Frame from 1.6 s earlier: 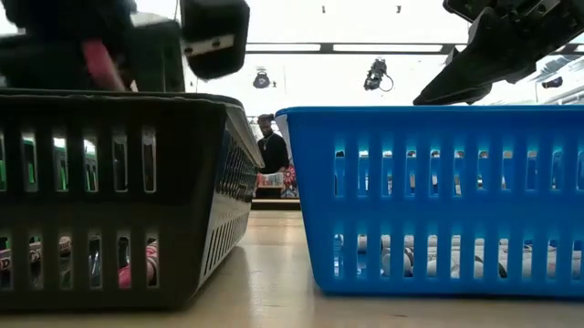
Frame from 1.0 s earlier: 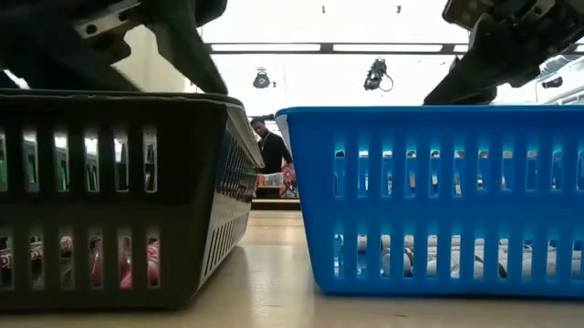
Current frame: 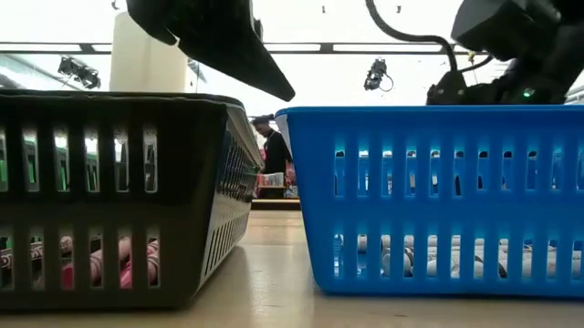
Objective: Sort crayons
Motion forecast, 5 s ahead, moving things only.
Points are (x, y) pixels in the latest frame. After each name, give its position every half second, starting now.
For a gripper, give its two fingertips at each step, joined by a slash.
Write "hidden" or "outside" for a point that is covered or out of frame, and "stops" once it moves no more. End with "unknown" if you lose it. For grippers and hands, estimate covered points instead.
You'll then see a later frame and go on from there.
robot's left gripper: (292, 94)/(291, 93) (279, 96)/(272, 96) (265, 96)/(253, 94) (284, 89)/(276, 86) (294, 88)/(289, 85) (303, 70)/(296, 65) outside (253, 41)/(238, 35) (228, 44)/(217, 41) (245, 54)/(246, 49) (245, 63)/(249, 62)
robot's right gripper: (445, 211)/(446, 210) (429, 224)/(430, 220) (427, 225)/(427, 224) (415, 181)/(415, 182) (537, 52)/(530, 59) outside outside/(576, 101) (465, 88)/(456, 97) (447, 127)/(444, 133) (445, 163)/(449, 165) (451, 176)/(456, 178)

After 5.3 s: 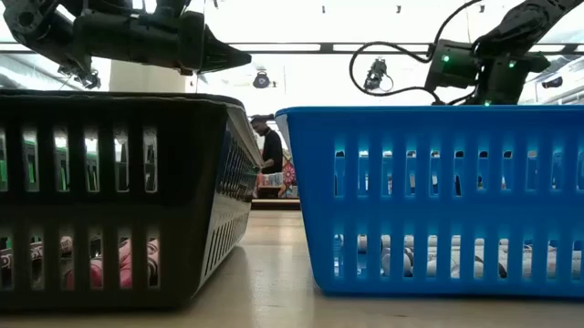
robot's left gripper: (247, 61)/(251, 58) (246, 67)/(251, 66) (241, 79)/(248, 80) (240, 86)/(247, 86) stops
robot's right gripper: (457, 191)/(462, 192) (449, 194)/(452, 195) (440, 181)/(442, 182) (449, 188)/(449, 188) (450, 196)/(452, 196) (450, 193)/(453, 195) (471, 220)/(474, 218) (478, 227)/(478, 225) (461, 215)/(461, 215) (408, 155)/(408, 156) (404, 109)/(402, 113)

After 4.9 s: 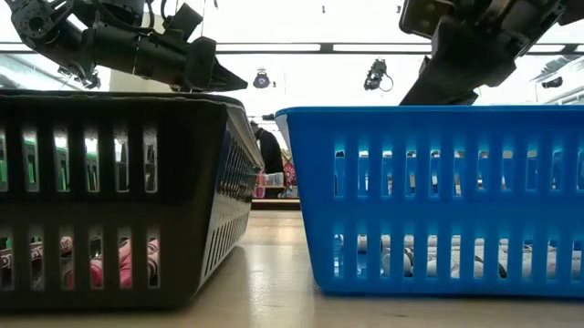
robot's right gripper: (398, 116)/(397, 119) (497, 77)/(492, 86) outside outside (553, 131)/(543, 144) (517, 186)/(514, 187) (481, 196)/(483, 195) (466, 191)/(469, 190) (469, 203)/(473, 201) (466, 204)/(472, 203) (469, 211)/(476, 210)

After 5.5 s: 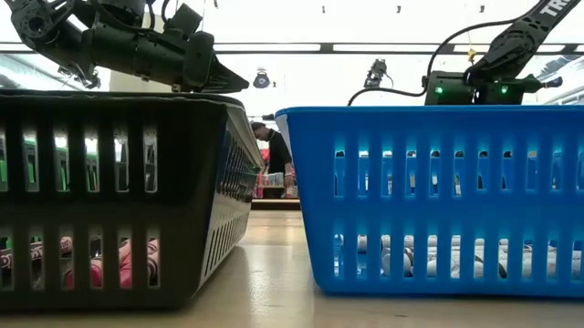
pink crayon: hidden hidden hidden hidden (346, 57) (344, 44) (346, 47) (314, 48) (267, 51) (169, 64) (120, 112)
robot's left gripper: (243, 88)/(249, 85) (243, 88)/(249, 85) (252, 71)/(245, 62) (254, 67)/(248, 54) (307, 67)/(309, 54) (356, 64)/(363, 52) (366, 66)/(367, 65) (354, 73)/(354, 70) (283, 87)/(276, 83) (198, 140)/(185, 142) (179, 179)/(144, 192)
robot's right gripper: (468, 215)/(475, 215) (467, 215)/(467, 215) (399, 170)/(400, 172) (348, 67)/(347, 69) (338, 41)/(337, 44) (339, 28)/(338, 30) (340, 30)/(338, 35) (361, 38)/(357, 47) (370, 45)/(365, 54) (372, 50)/(366, 59) (377, 64)/(372, 72)

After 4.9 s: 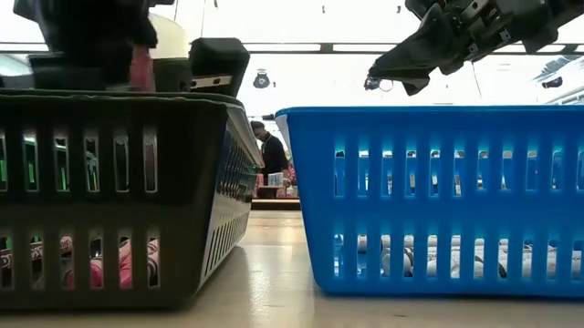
pink crayon: (95, 266) (57, 261) stops
pink crayon: (141, 77) (36, 249) stops
robot's left gripper: (175, 182)/(154, 188) (222, 156)/(172, 186) (240, 62)/(208, 77) (269, 106)/(256, 113) (279, 129)/(278, 132) (280, 129)/(278, 132) (276, 124)/(270, 129) (269, 128)/(261, 133) stops
robot's right gripper: (377, 64)/(372, 72) (377, 64)/(371, 72) (377, 82)/(373, 89) (403, 143)/(403, 145) (447, 183)/(449, 182) (479, 213)/(483, 212) (493, 222)/(495, 222) (476, 210)/(476, 210) (441, 185)/(442, 186) (442, 146)/(441, 149) (534, 108)/(530, 113)

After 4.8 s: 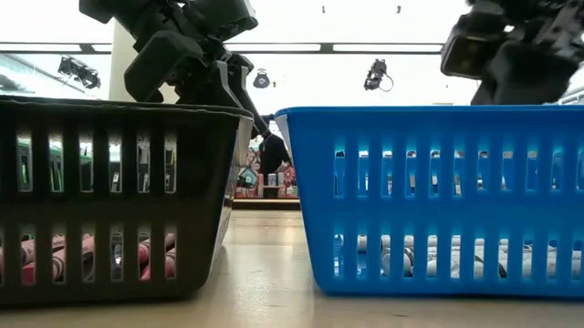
pink crayon: hidden (544, 87) (579, 48) (495, 32) (412, 16) (373, 7) (369, 7) (369, 10) (367, 18) (332, 37) (242, 63)
robot's left gripper: (264, 131)/(257, 135) (267, 128)/(259, 133) (276, 119)/(267, 125) (326, 36)/(323, 30) outside outside outside outside outside (379, 14)/(381, 11) (286, 35)/(283, 31)
robot's right gripper: (491, 122)/(488, 126) (574, 89)/(569, 95) outside (483, 51)/(478, 56) (385, 21)/(383, 23) (373, 5)/(373, 7) (368, 8)/(368, 9) (369, 11)/(368, 13) (369, 11)/(368, 16) (378, 54)/(375, 62) (387, 84)/(384, 91)

